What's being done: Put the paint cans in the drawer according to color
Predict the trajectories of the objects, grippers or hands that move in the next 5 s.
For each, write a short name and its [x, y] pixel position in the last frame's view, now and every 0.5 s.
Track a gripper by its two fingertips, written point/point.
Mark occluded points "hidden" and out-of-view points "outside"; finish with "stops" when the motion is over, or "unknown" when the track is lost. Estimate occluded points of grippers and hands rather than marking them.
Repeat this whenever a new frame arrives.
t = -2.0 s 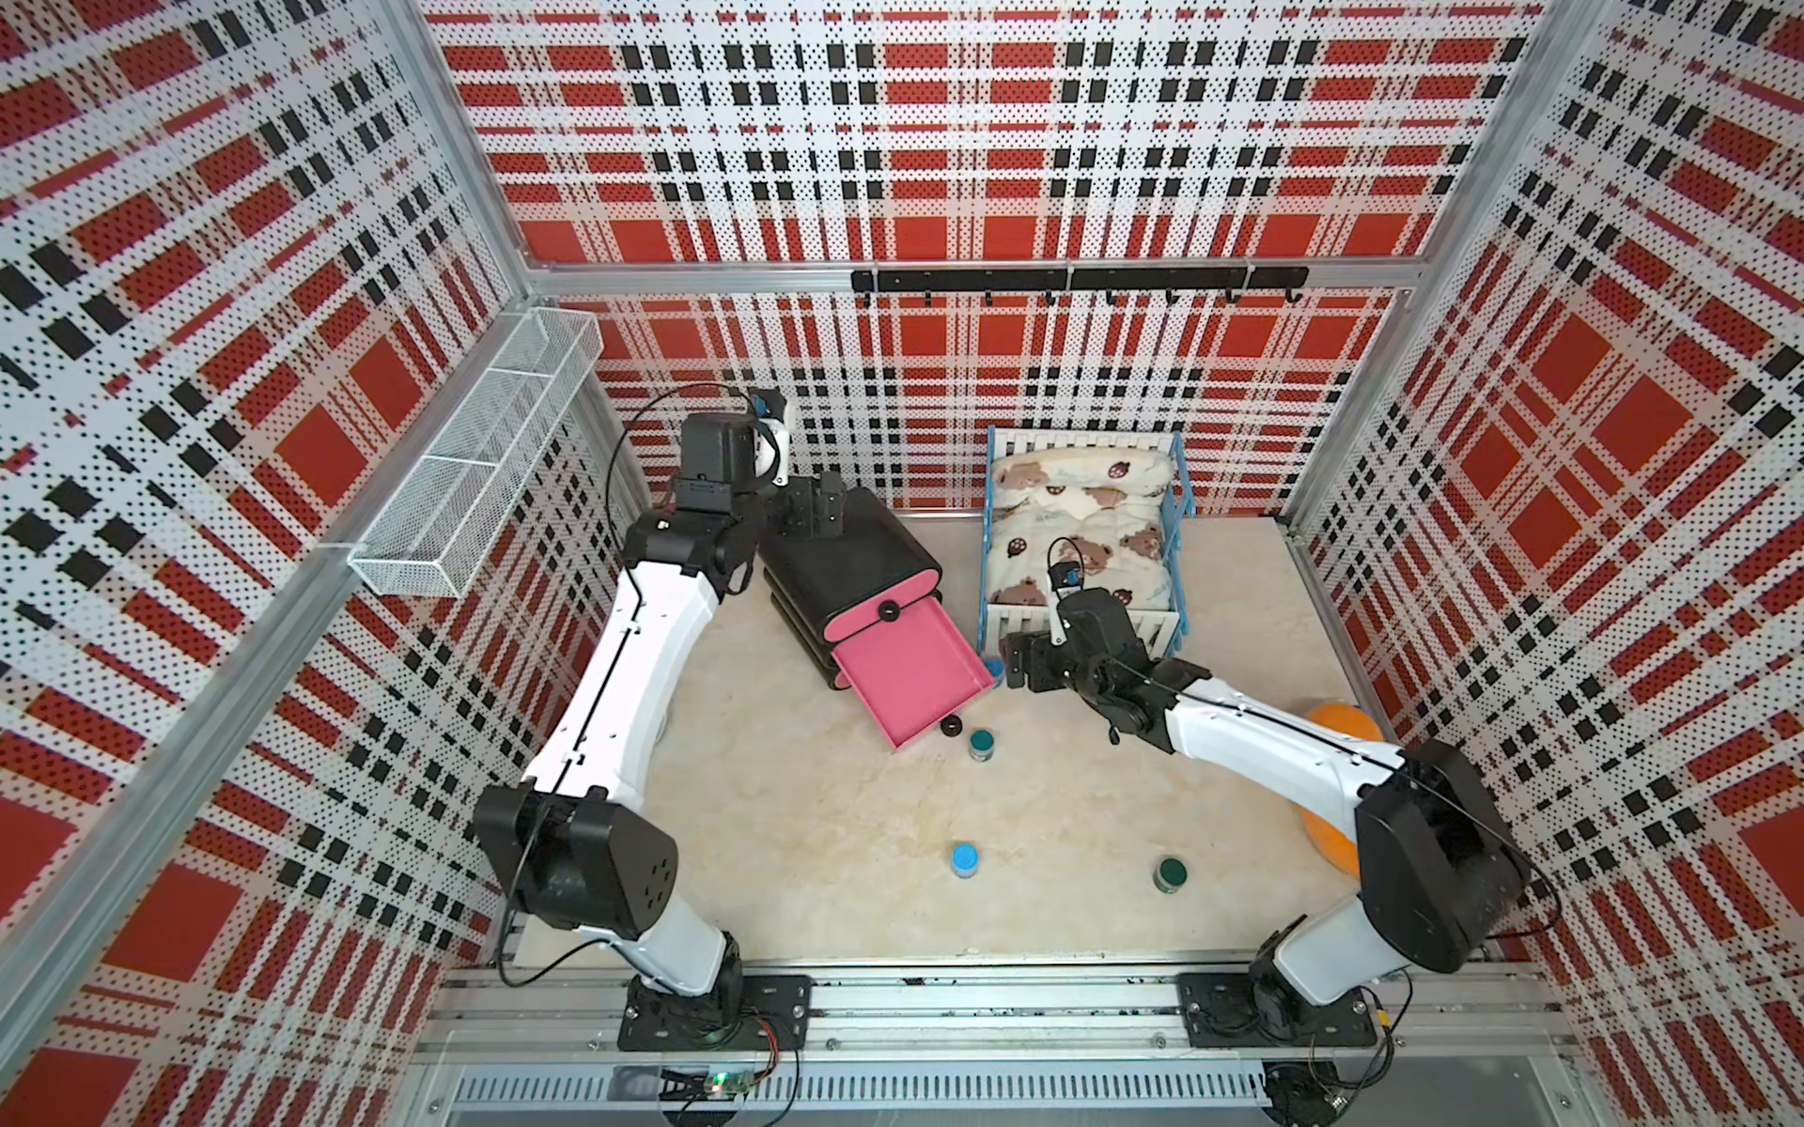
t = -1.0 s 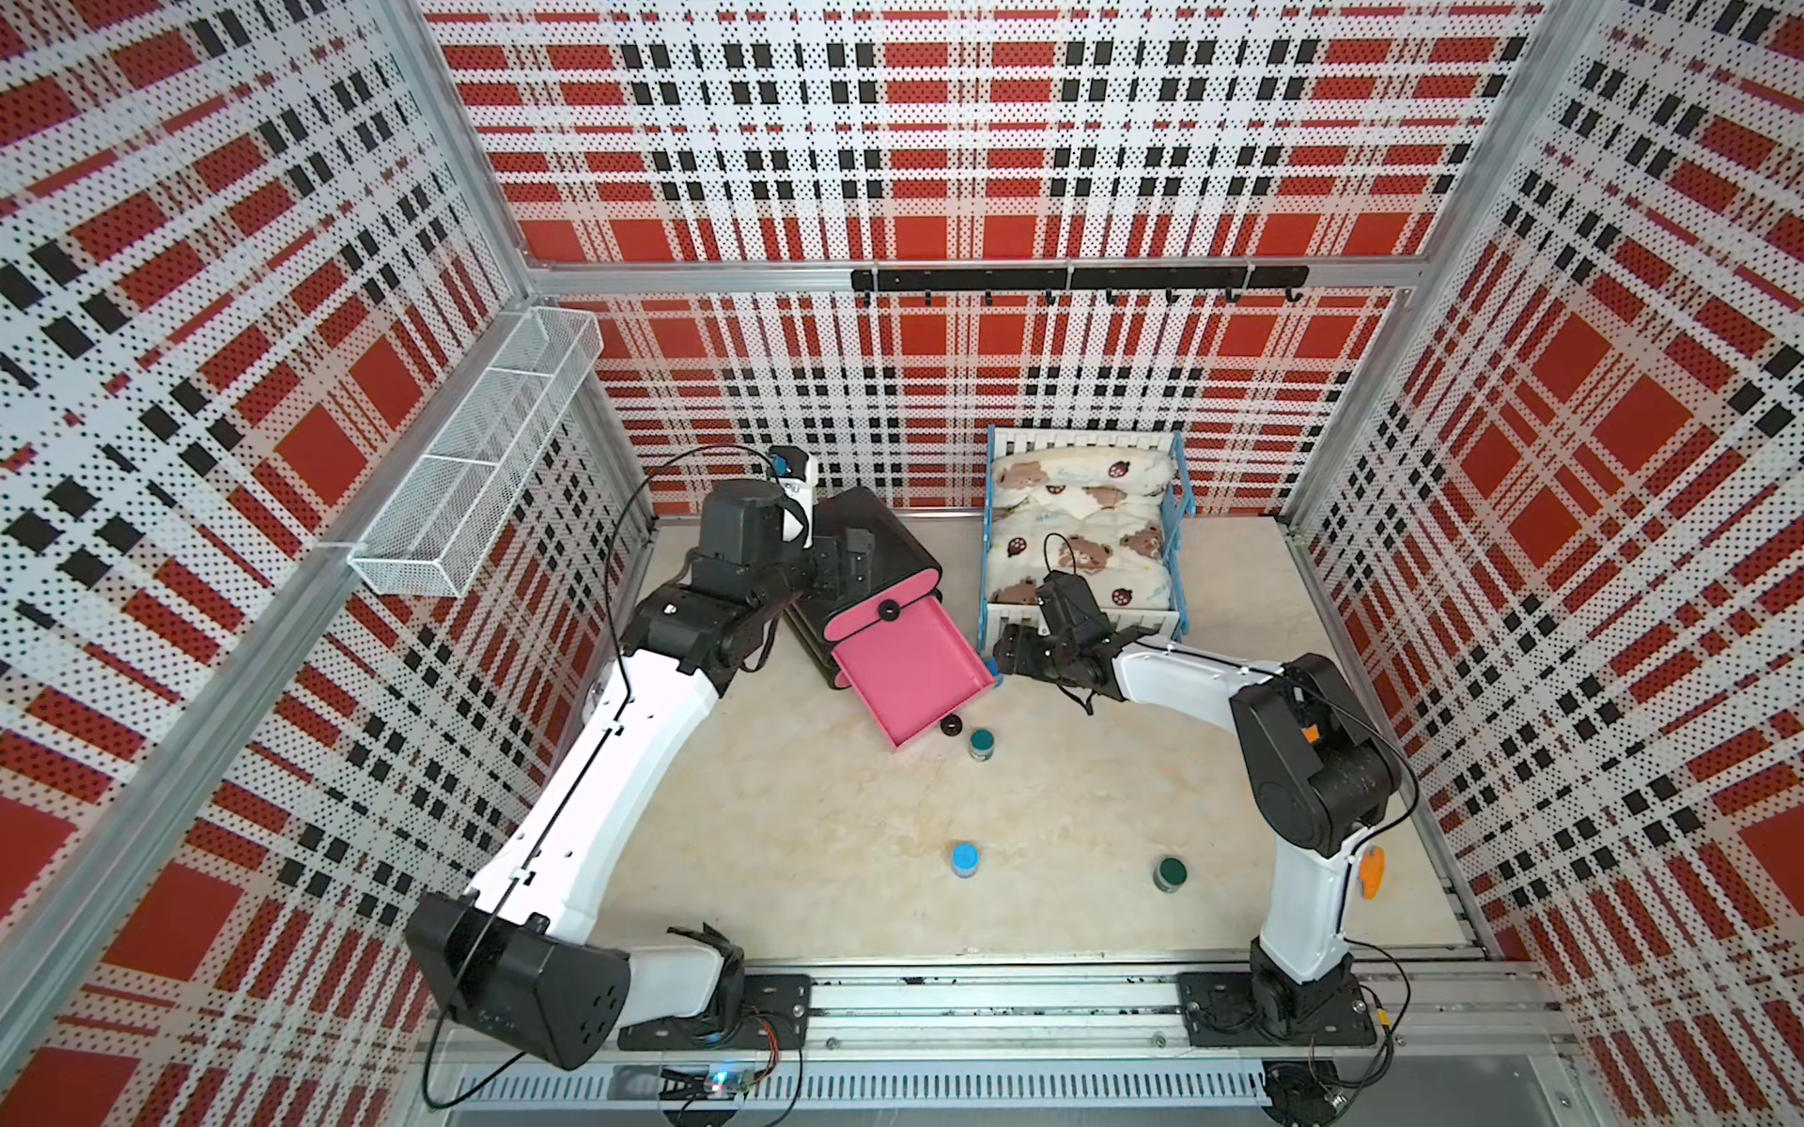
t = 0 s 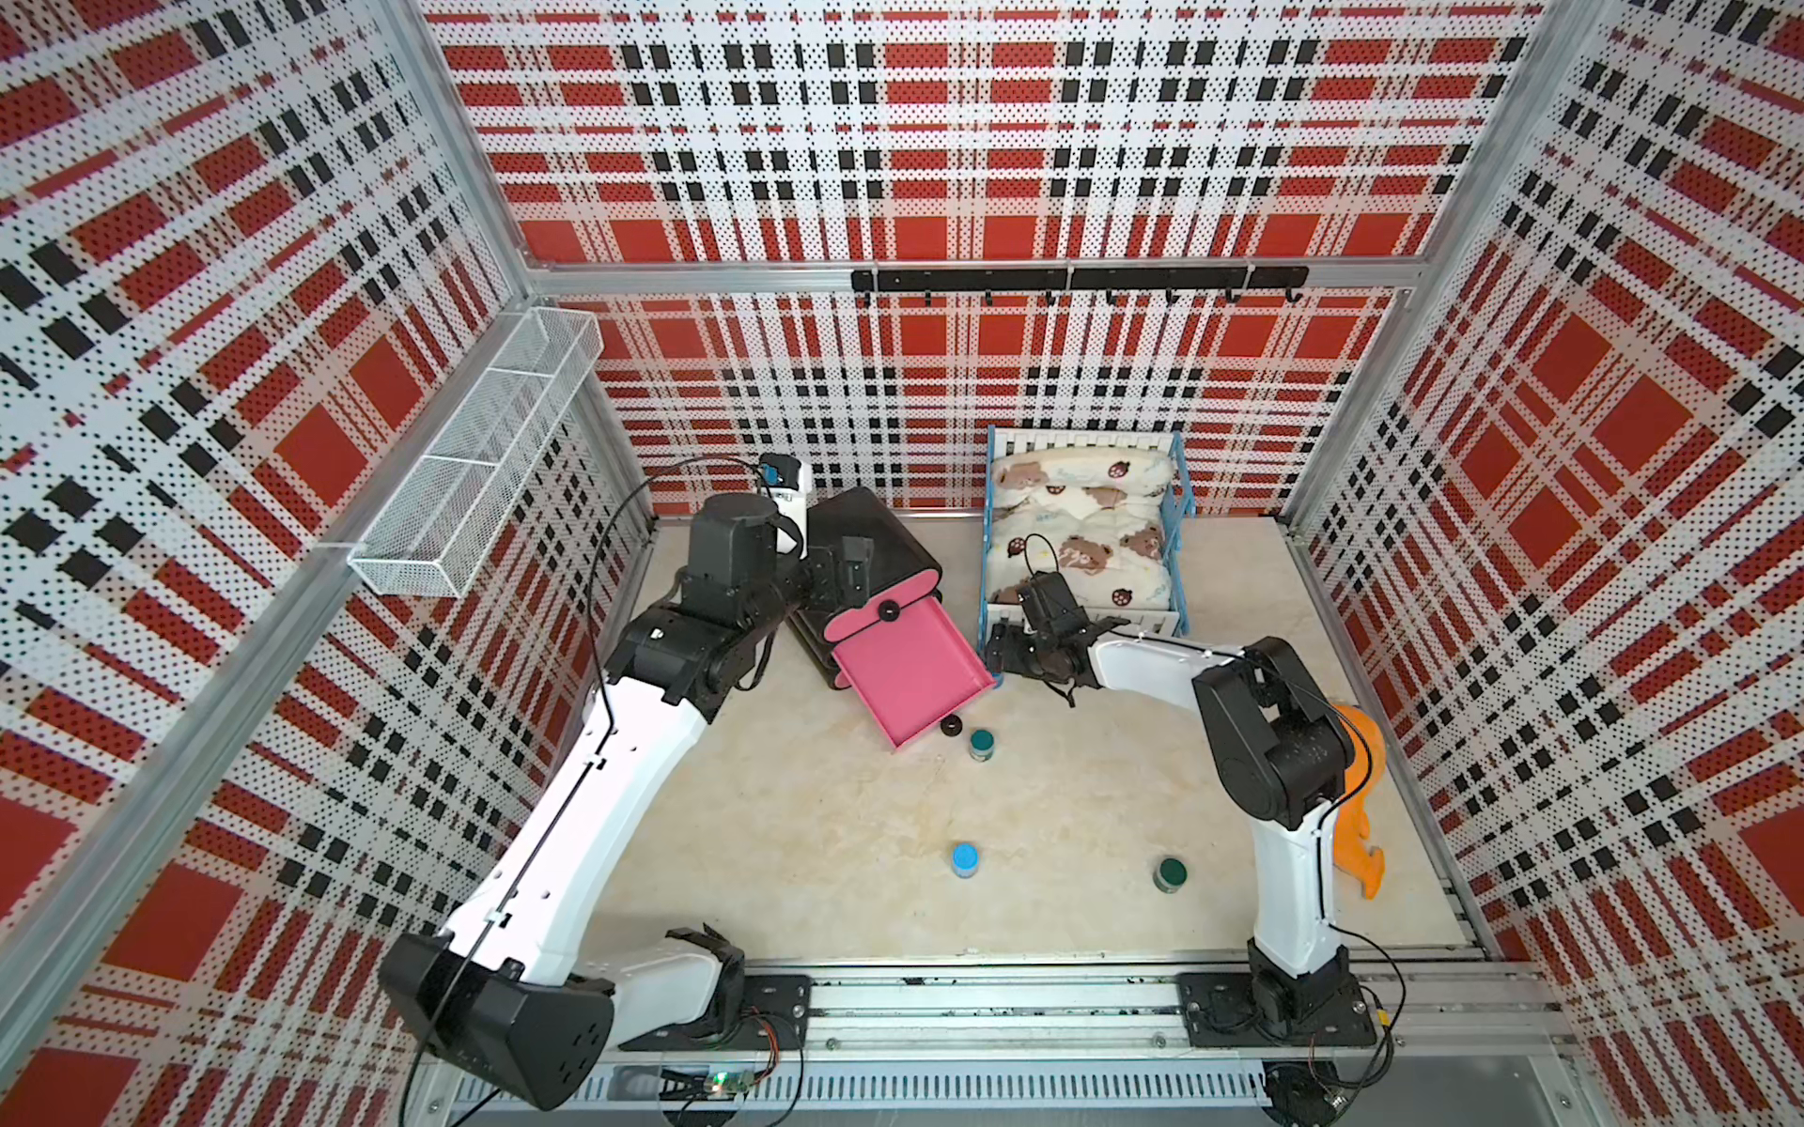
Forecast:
robot's right gripper: [987, 652]/[1032, 660] [1014, 666]/[1062, 673] [1016, 668]/[1067, 676] [991, 650]/[1044, 657] [987, 662]/[1040, 668] [1014, 685]/[1068, 688] [993, 696]/[1049, 688] [977, 711]/[1032, 695] [983, 712]/[1021, 699] [996, 705]/[1017, 697] [1015, 685]/[1037, 677]

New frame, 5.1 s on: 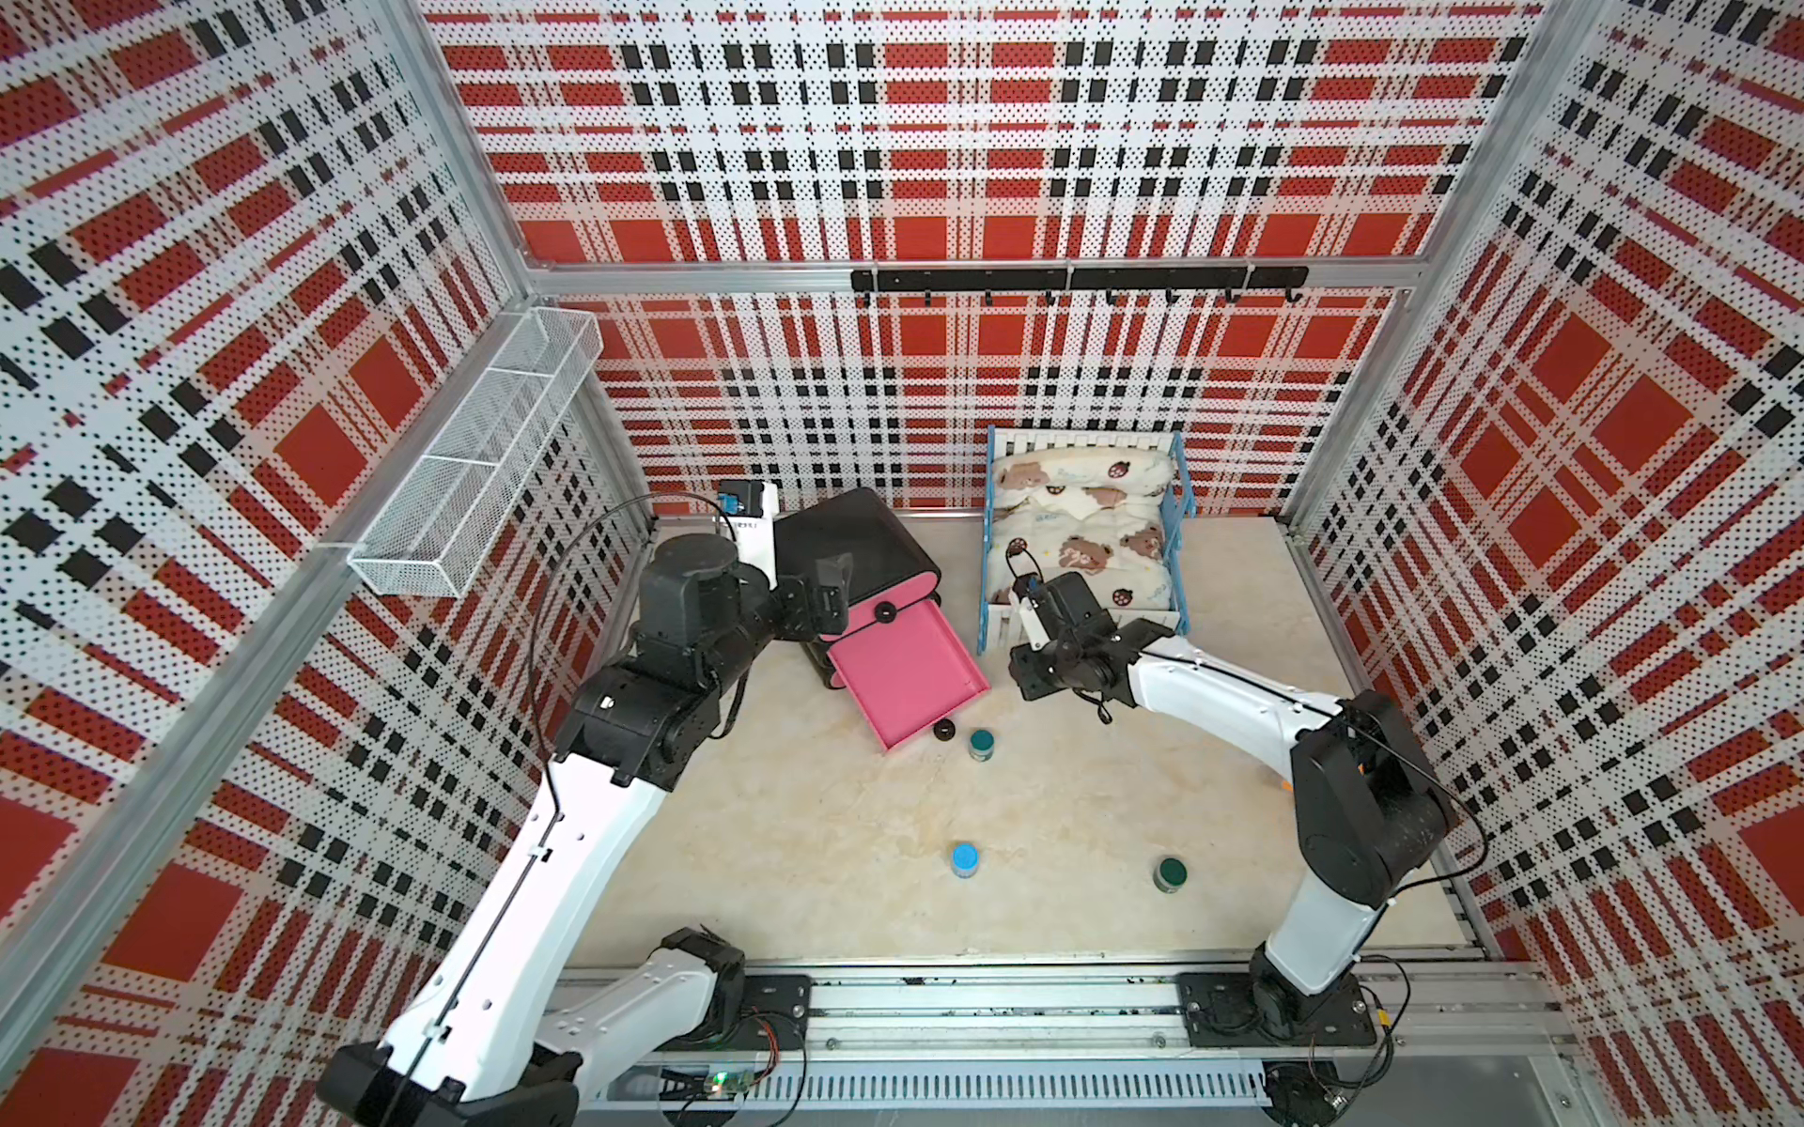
robot's left gripper: [766, 556]/[849, 560] [750, 559]/[836, 561] [767, 575]/[851, 580] [792, 601]/[875, 610] [878, 684]/[960, 704] [930, 792]/[1009, 819] [928, 839]/[1004, 862] [940, 854]/[999, 871] [956, 849]/[984, 857] [933, 786]/[960, 789] [869, 654]/[897, 651]
robot's right gripper: [1011, 672]/[1034, 664] [935, 651]/[957, 642] [925, 680]/[945, 671] [916, 672]/[971, 647] [1009, 650]/[1078, 627] [1086, 693]/[1162, 683] [1092, 713]/[1168, 705] [1097, 719]/[1173, 711] stops

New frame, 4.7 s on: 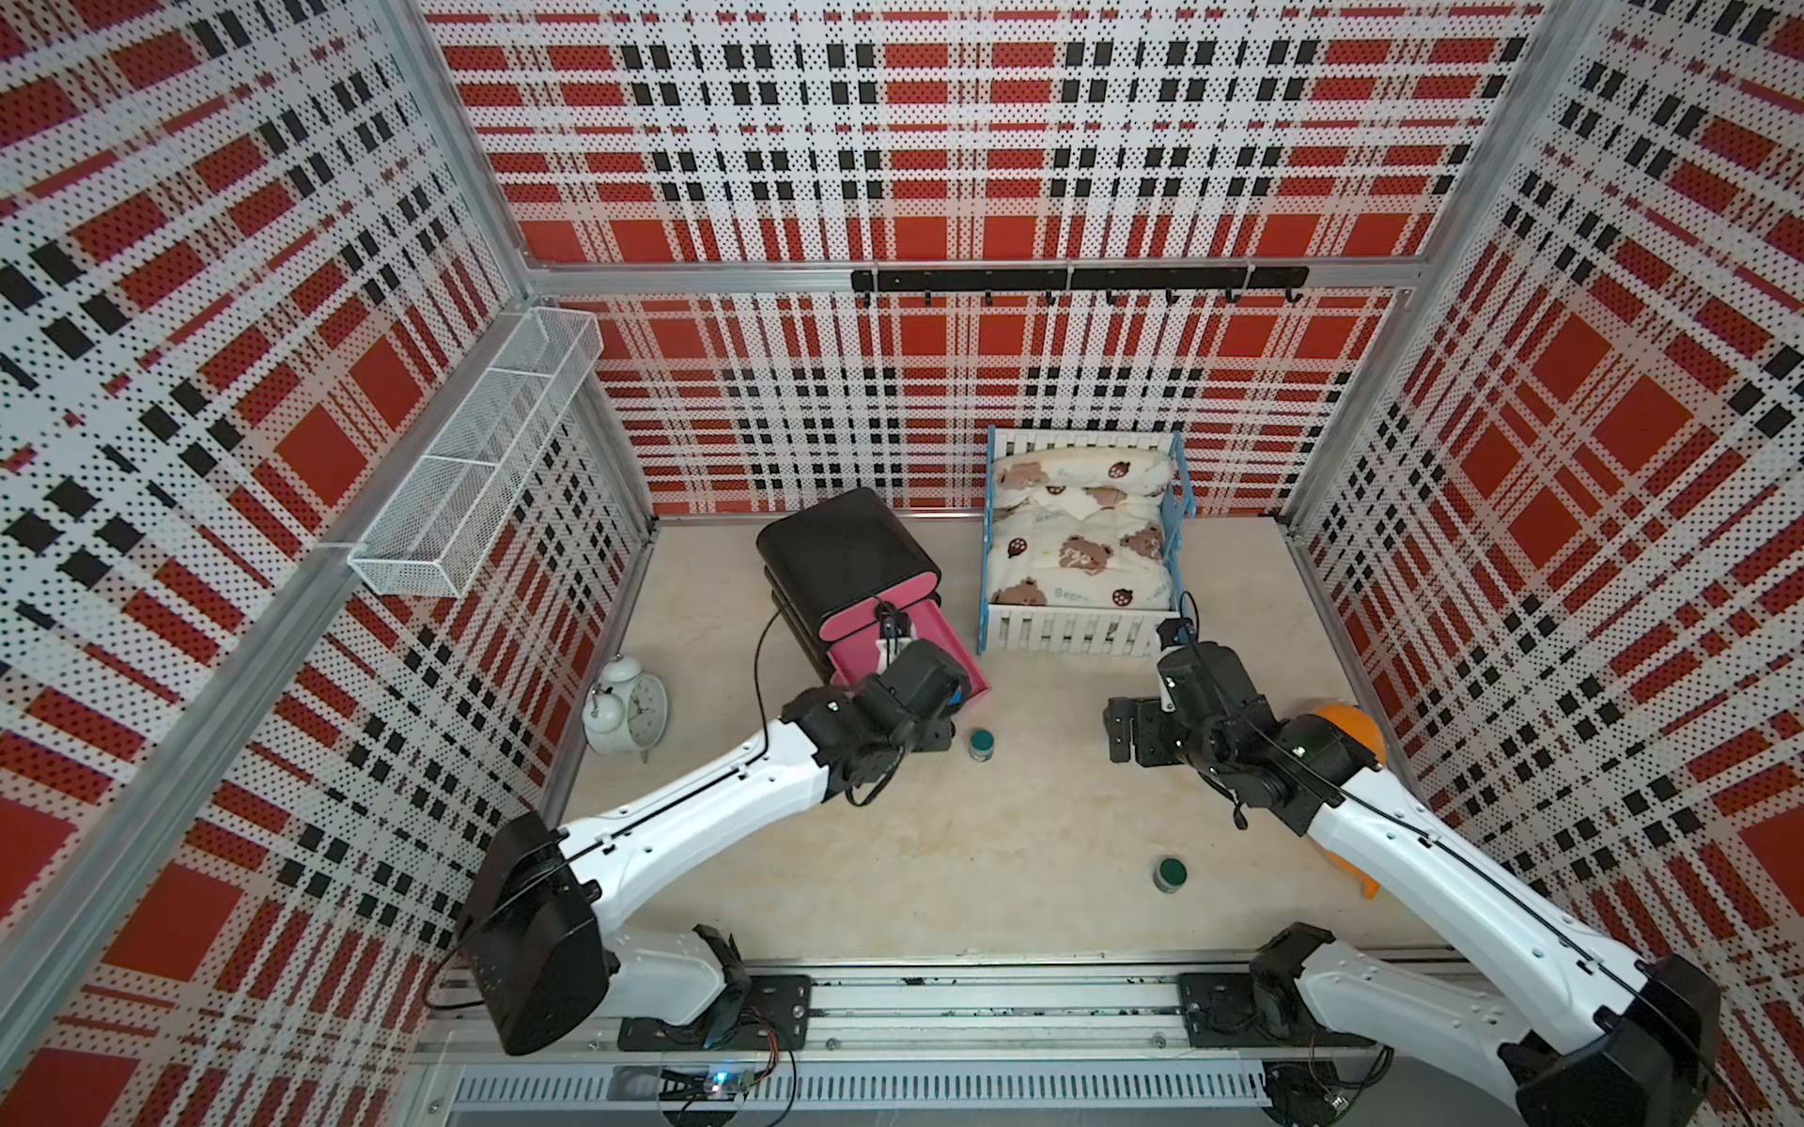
robot's left gripper: [906, 710]/[933, 708] [872, 661]/[899, 658] [889, 672]/[914, 671] [888, 699]/[937, 700] [889, 614]/[951, 612] [747, 494]/[822, 484] [724, 480]/[789, 467] [741, 497]/[801, 484] [755, 505]/[813, 494] [767, 512]/[824, 500] [775, 515]/[830, 504]
robot's right gripper: [1108, 716]/[1184, 711] [1103, 723]/[1176, 719] [1079, 733]/[1142, 727] [1070, 731]/[1130, 724] [1036, 722]/[1089, 711] [962, 735]/[1012, 714] [915, 738]/[963, 716] [914, 739]/[958, 718] [923, 741]/[956, 723] stops

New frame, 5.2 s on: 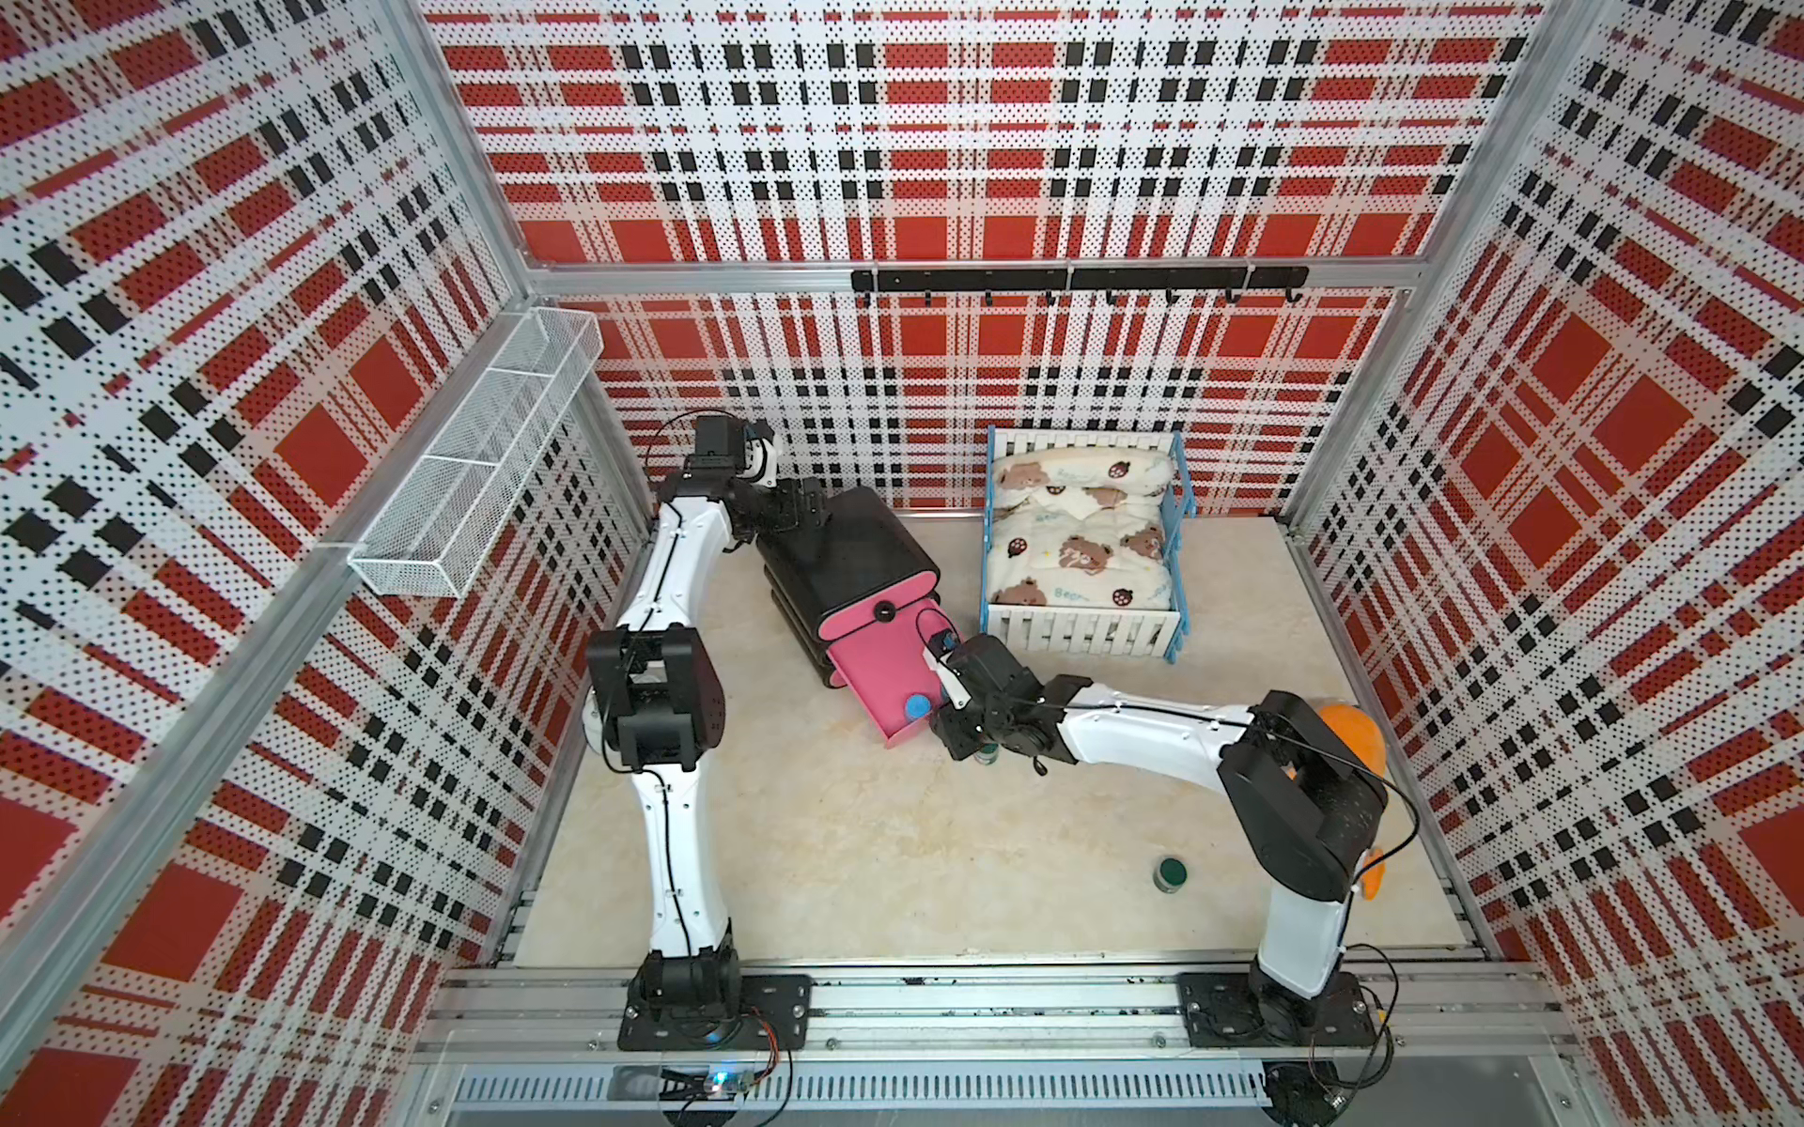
blue paint can: [916, 707] [906, 679] [889, 660] hidden hidden hidden hidden hidden hidden hidden hidden
pink drawer with black knob: [908, 665] [898, 648] [885, 627] [874, 612] stops
robot's right gripper: [933, 726]/[952, 715] [923, 701]/[943, 690] [905, 681]/[924, 670] [888, 663]/[908, 653] [879, 654]/[899, 644] [877, 653]/[899, 641] [871, 674]/[921, 645] [881, 684]/[931, 656] [885, 695]/[933, 669] [889, 690]/[934, 667] [884, 669]/[918, 651]

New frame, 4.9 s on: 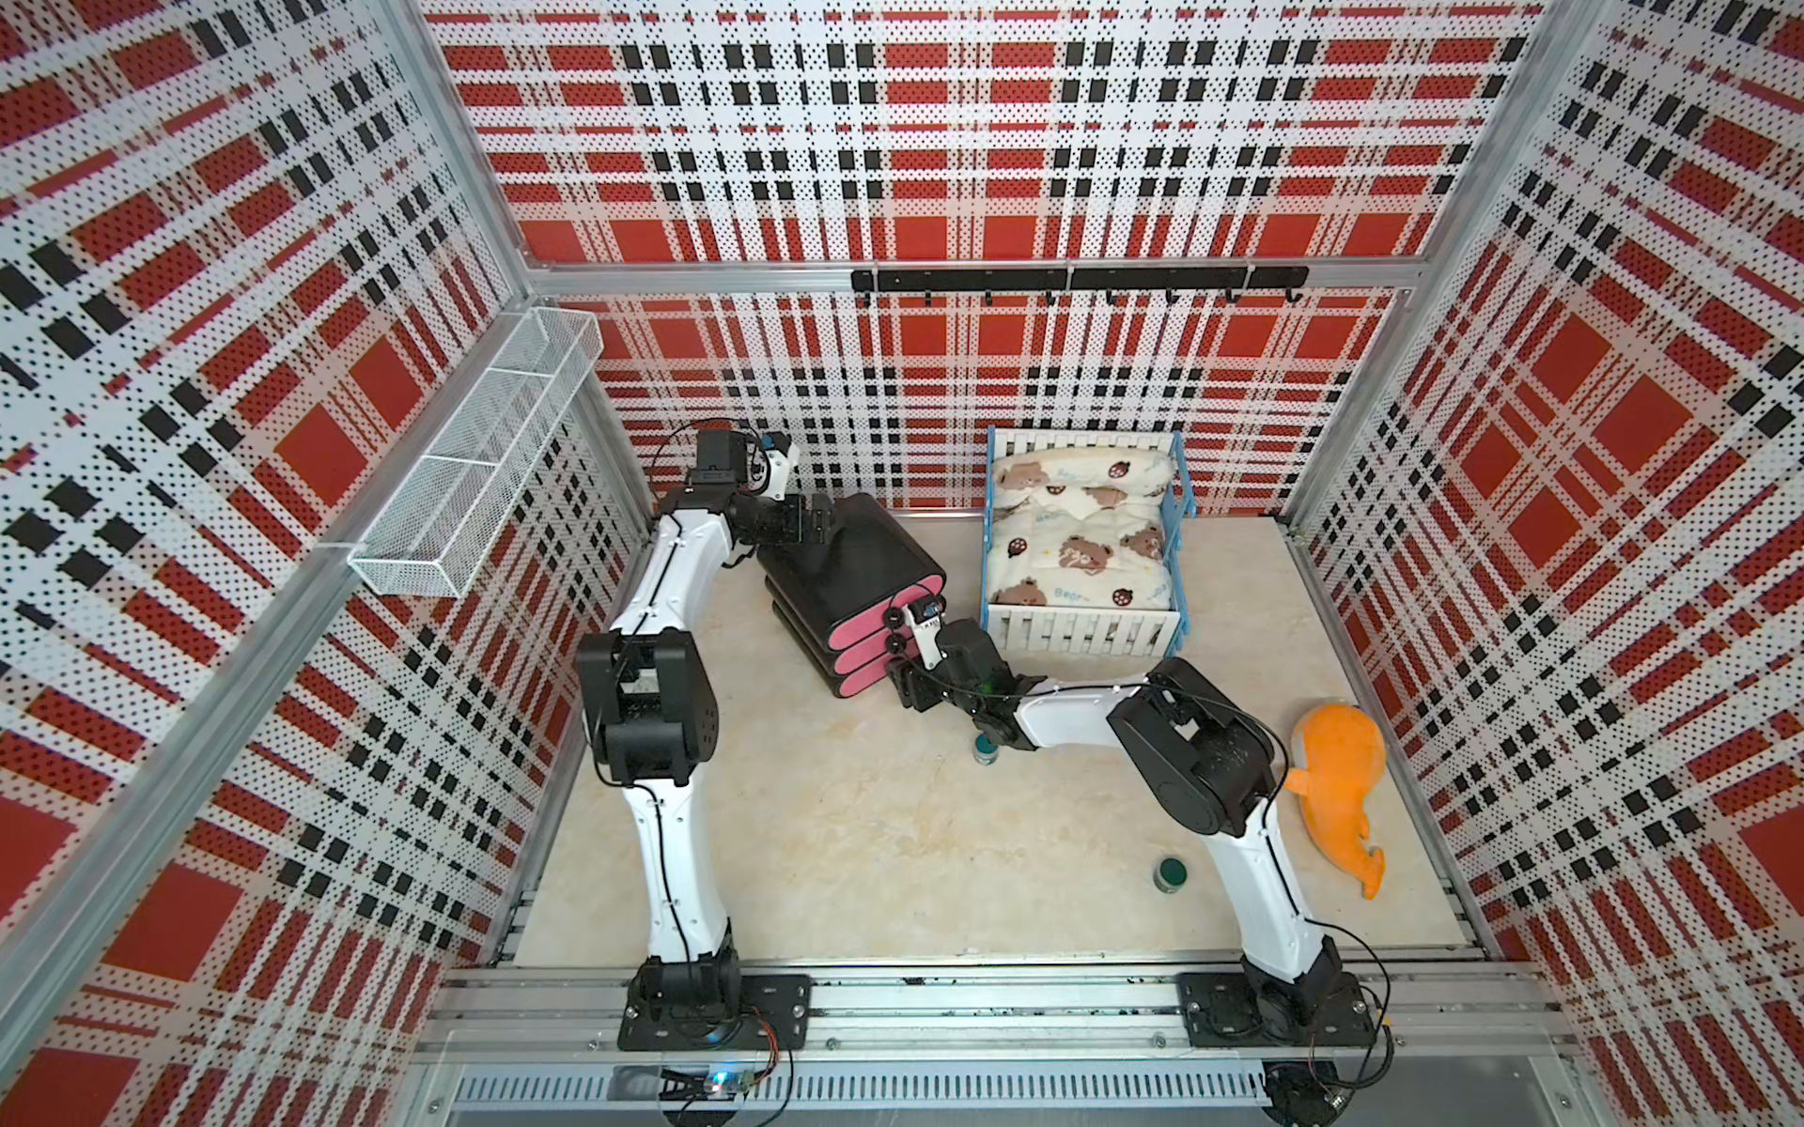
pink drawer with black knob: [868, 623] [871, 625] [873, 627] [874, 628] [874, 628] [874, 628] [874, 628] [881, 637] [903, 665] [913, 682] [913, 682]
robot's left gripper: [791, 523]/[844, 522] [792, 523]/[844, 522] [792, 524]/[844, 522] [792, 524]/[845, 522] [792, 525]/[845, 523] [792, 525]/[844, 523] [792, 526]/[844, 524] [792, 527]/[844, 525] [791, 527]/[844, 525] [790, 528]/[842, 526] [758, 503]/[820, 498]
robot's right gripper: [884, 669]/[920, 650] [886, 669]/[910, 656] [898, 685]/[917, 673] [907, 702]/[937, 683] [888, 684]/[922, 662] [888, 684]/[917, 665] [891, 677]/[912, 663] [898, 684]/[915, 673] [925, 721]/[942, 709] [932, 738]/[953, 722] [934, 718]/[980, 690]

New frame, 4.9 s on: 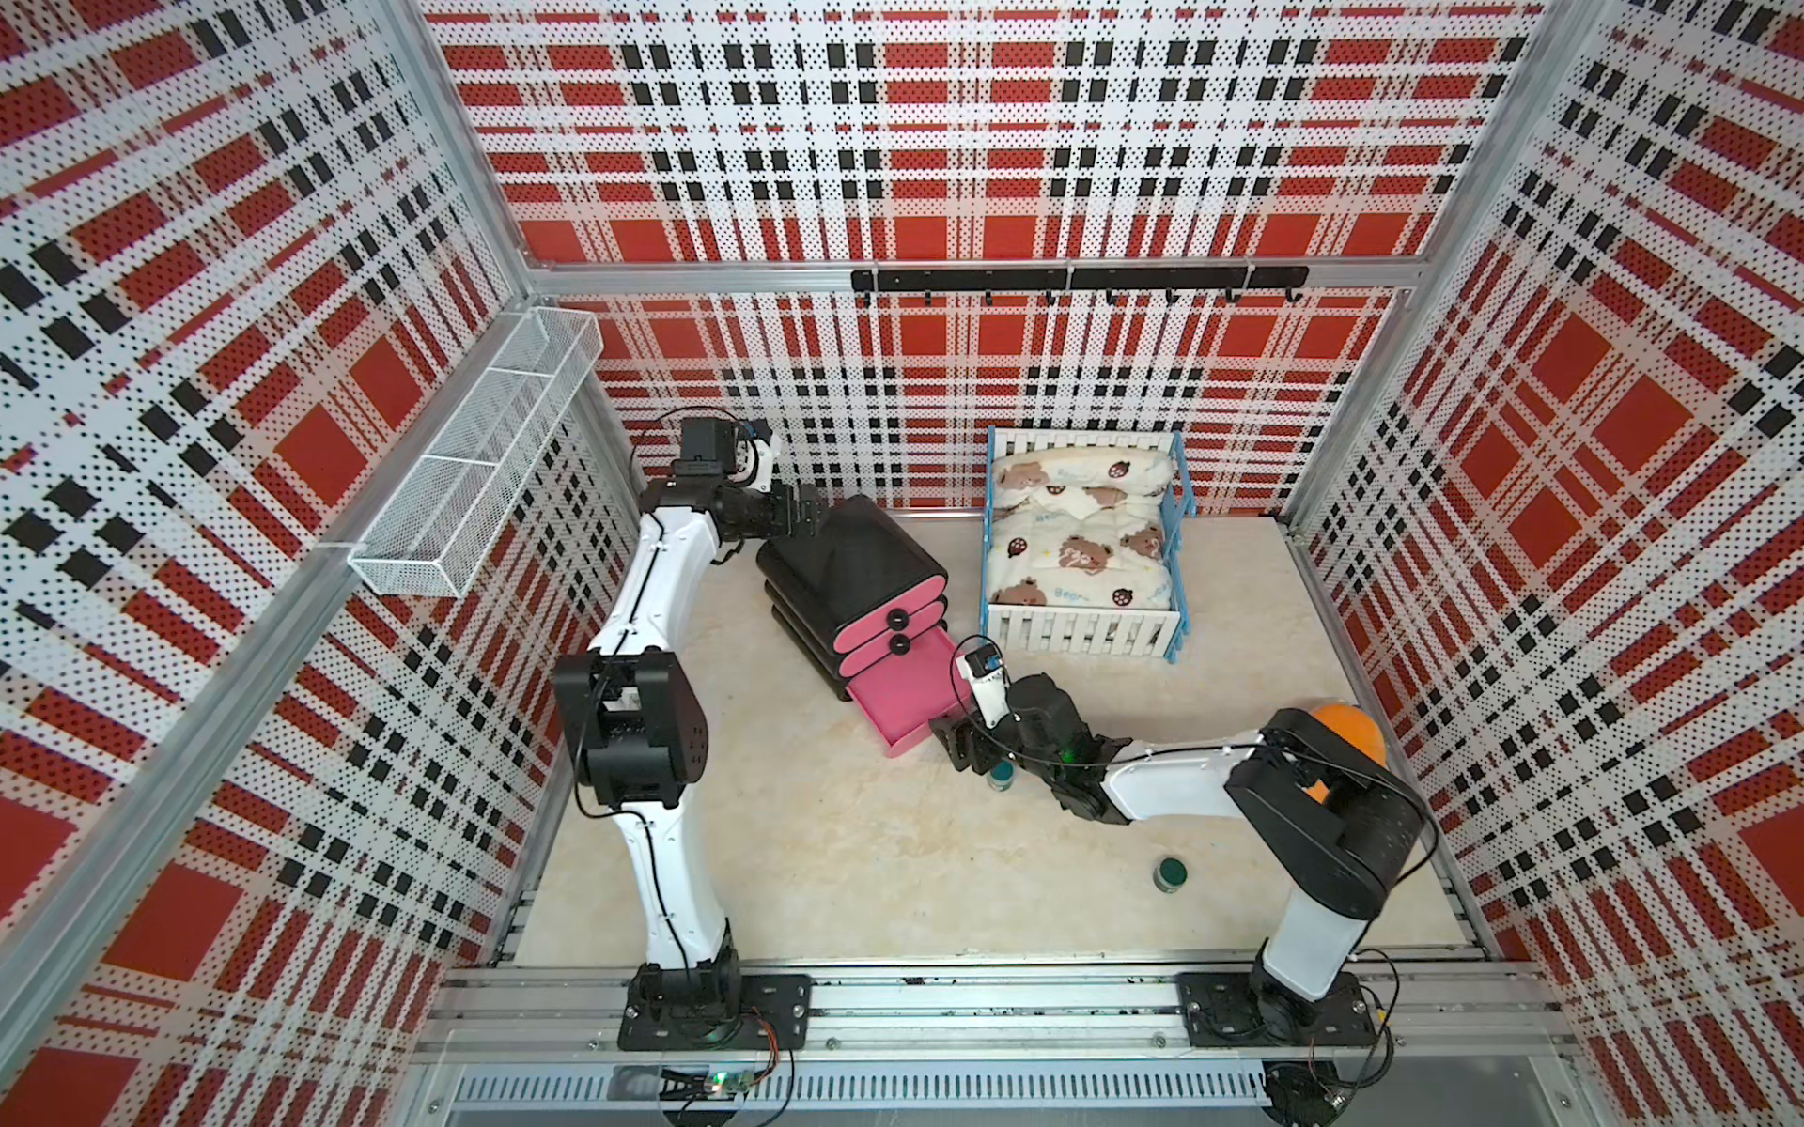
robot's left gripper: [769, 517]/[827, 513] [791, 469]/[867, 468] [976, 582]/[1060, 605] [1125, 749]/[1200, 797] [1152, 820]/[1219, 876] [1154, 848]/[1201, 891] [1154, 856]/[1175, 874] [1052, 708]/[1075, 718] [958, 663]/[981, 668] [932, 668]/[954, 672] [916, 673]/[971, 683]
robot's right gripper: [931, 726]/[971, 700] [983, 684]/[1049, 659] [1138, 626]/[1216, 636] [1222, 635]/[1301, 664] [1231, 636]/[1312, 667] [1223, 645]/[1302, 675] [1220, 648]/[1298, 678] [1210, 654]/[1280, 679] [1184, 669]/[1244, 690] [1147, 685]/[1208, 707] [1116, 689]/[1175, 706]

